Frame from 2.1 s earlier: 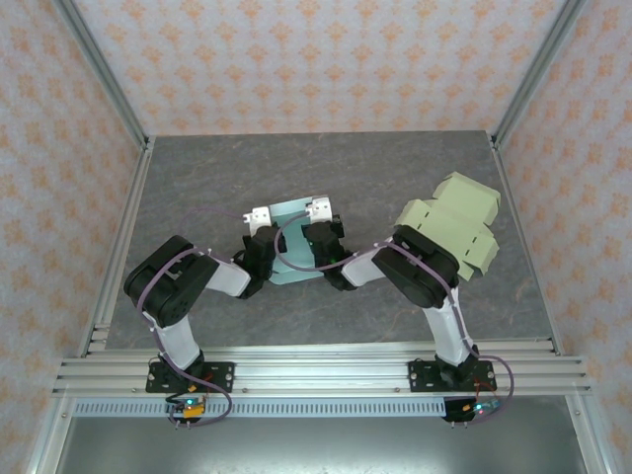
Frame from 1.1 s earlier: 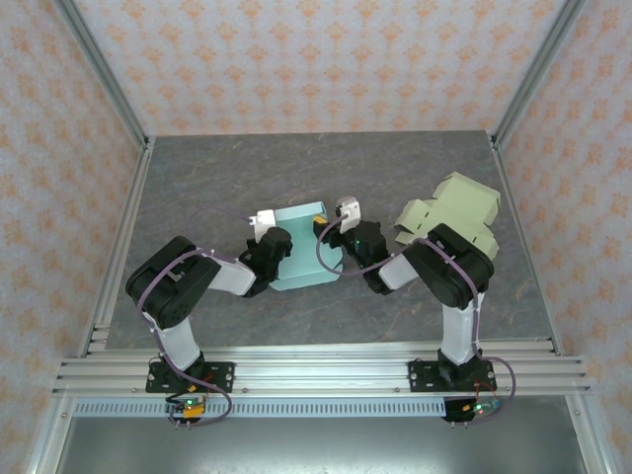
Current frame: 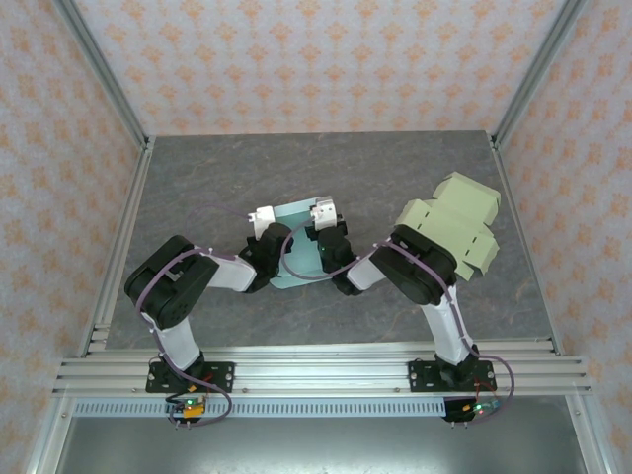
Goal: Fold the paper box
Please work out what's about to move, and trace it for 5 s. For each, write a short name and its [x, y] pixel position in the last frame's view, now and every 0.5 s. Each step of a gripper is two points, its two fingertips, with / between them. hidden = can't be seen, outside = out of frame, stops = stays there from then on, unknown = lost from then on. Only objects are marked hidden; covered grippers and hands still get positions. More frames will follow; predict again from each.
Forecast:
teal paper box: [300, 242] [302, 240] [304, 238] [306, 236] [309, 236] [310, 237] [310, 239] [313, 243] stops
robot's left gripper: [270, 227]/[272, 227] [272, 227]/[274, 226] [272, 226]/[275, 226] [272, 225]/[274, 225] [277, 226]/[278, 225] [277, 225]/[280, 224] [274, 222]/[276, 221] [287, 216]/[289, 217] stops
robot's right gripper: [319, 203]/[323, 202] [320, 221]/[338, 210] [322, 218]/[337, 207] [320, 198]/[322, 197] [326, 200]/[334, 198] [321, 204]/[339, 196] [330, 216]/[348, 196] [339, 235]/[346, 212] [340, 237]/[345, 216] [336, 235]/[339, 219] [326, 232]/[332, 219]

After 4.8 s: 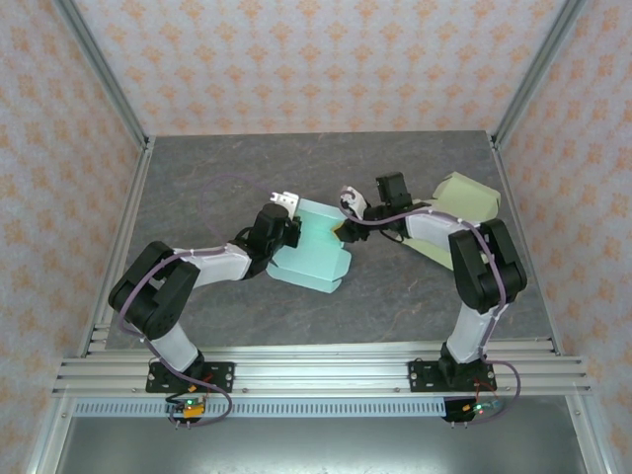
teal paper box: [313, 244] [314, 244] [311, 241] [310, 239] [304, 222] [300, 207] [297, 199] [311, 198] [333, 211] [324, 234] [321, 237]
robot's left gripper: [293, 216]/[295, 216] [292, 216]/[294, 216] [289, 213]/[291, 214] [288, 213]/[290, 214] [271, 214]/[273, 213] [272, 212]/[273, 211] [272, 213]/[273, 211] [264, 217]/[282, 193] [244, 213]/[272, 199] [240, 233]/[263, 215] [241, 224]/[268, 217]
robot's right gripper: [332, 230]/[336, 220] [334, 241]/[341, 224] [335, 242]/[341, 227] [331, 237]/[339, 224] [346, 214]/[361, 209] [335, 203]/[351, 211] [315, 209]/[316, 210] [327, 193]/[327, 193] [360, 203]/[361, 202] [325, 221]/[323, 207] [367, 182]/[384, 165]

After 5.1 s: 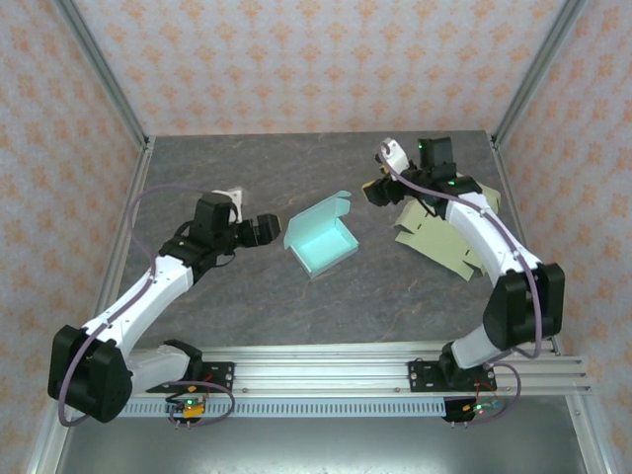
teal paper box: [321, 236] [321, 236] [316, 234] [311, 228] [307, 222] [308, 212] stops
robot's left gripper: [247, 227]/[276, 223] [265, 228]/[291, 230] [279, 227]/[289, 227] [272, 219]/[272, 219] [279, 212]/[279, 212] stops
robot's right gripper: [364, 188]/[380, 171] [341, 202]/[348, 189] [334, 208]/[336, 205] [326, 211]/[326, 211] [324, 203]/[332, 202] [321, 214]/[340, 212] [326, 232]/[356, 223] [333, 225]/[358, 219] [335, 190]/[352, 180] [329, 194]/[339, 187] [328, 194]/[328, 194]

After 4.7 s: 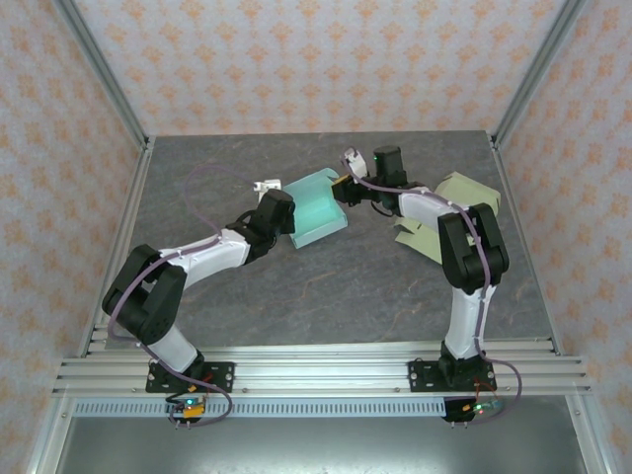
teal paper box: [311, 207] [306, 213] [304, 218] [309, 219] [311, 218] [310, 225] [304, 225] [302, 223] [301, 221] stops
robot's left gripper: [279, 210]/[279, 210] [275, 209]/[276, 209] [276, 212]/[276, 212] [280, 214]/[280, 214] [280, 214]/[280, 214] [280, 216]/[282, 215] [265, 237]/[286, 237] [249, 216]/[274, 211] [264, 224]/[283, 220] [264, 223]/[276, 218] [266, 220]/[273, 216]
robot's right gripper: [329, 189]/[332, 186] [327, 200]/[327, 200] [323, 212]/[328, 211] [327, 221]/[342, 220] [354, 185]/[371, 203] [327, 198]/[351, 200] [326, 214]/[347, 213] [324, 215]/[346, 212] [334, 209]/[356, 215] [337, 212]/[355, 227] [329, 211]/[343, 229]

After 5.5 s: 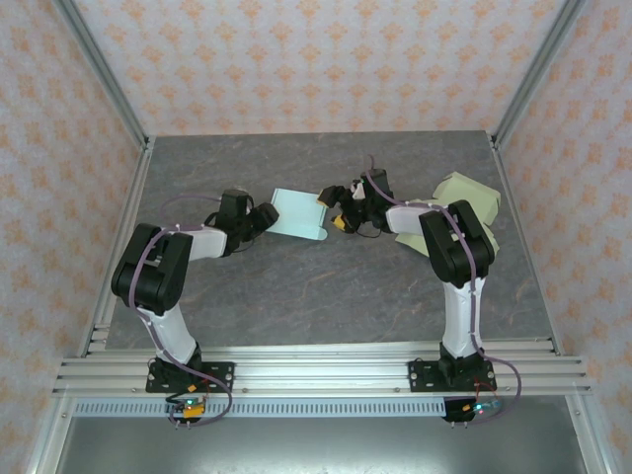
teal paper box: [298, 213] [298, 213] [293, 209] [297, 212] [304, 217] [312, 223] [314, 225] [315, 227] [317, 227] [315, 227] [304, 231]
robot's left gripper: [260, 224]/[274, 214] [261, 210]/[271, 205] [260, 207]/[264, 205] [259, 209]/[265, 205] [255, 201]/[271, 197] [288, 220]/[305, 241] [297, 223]/[307, 245] [304, 226]/[310, 250] [302, 223]/[307, 239] [303, 219]/[307, 234] [294, 227]/[297, 243]
robot's right gripper: [318, 201]/[331, 219] [316, 198]/[330, 214] [315, 195]/[326, 211] [308, 196]/[312, 205] [325, 195]/[328, 205] [328, 212]/[333, 223] [328, 221]/[333, 232] [328, 218]/[333, 229] [328, 218]/[332, 228] [337, 202]/[345, 222] [343, 212]/[359, 212]

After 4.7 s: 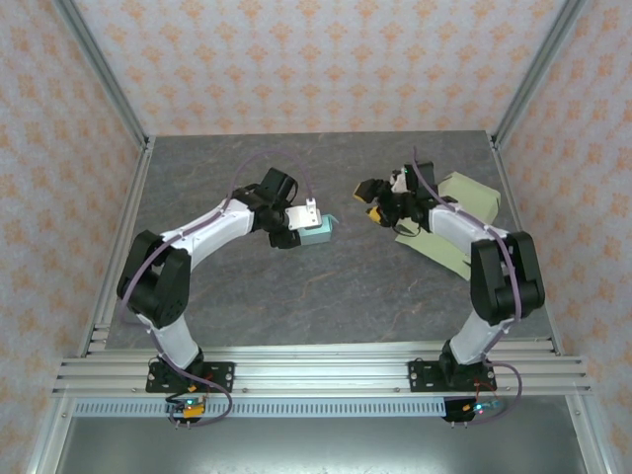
robot's left gripper: [294, 225]/[297, 240] [294, 226]/[296, 241] [295, 225]/[298, 240] [296, 223]/[300, 238] [296, 220]/[304, 235] [285, 198]/[300, 216] [250, 212]/[266, 217] [265, 210]/[273, 212] [271, 206]/[271, 206] [272, 210]/[272, 210] [271, 211]/[271, 211]
robot's right gripper: [354, 195]/[366, 211] [334, 222]/[347, 217] [327, 221]/[332, 218] [329, 216]/[329, 216] stops

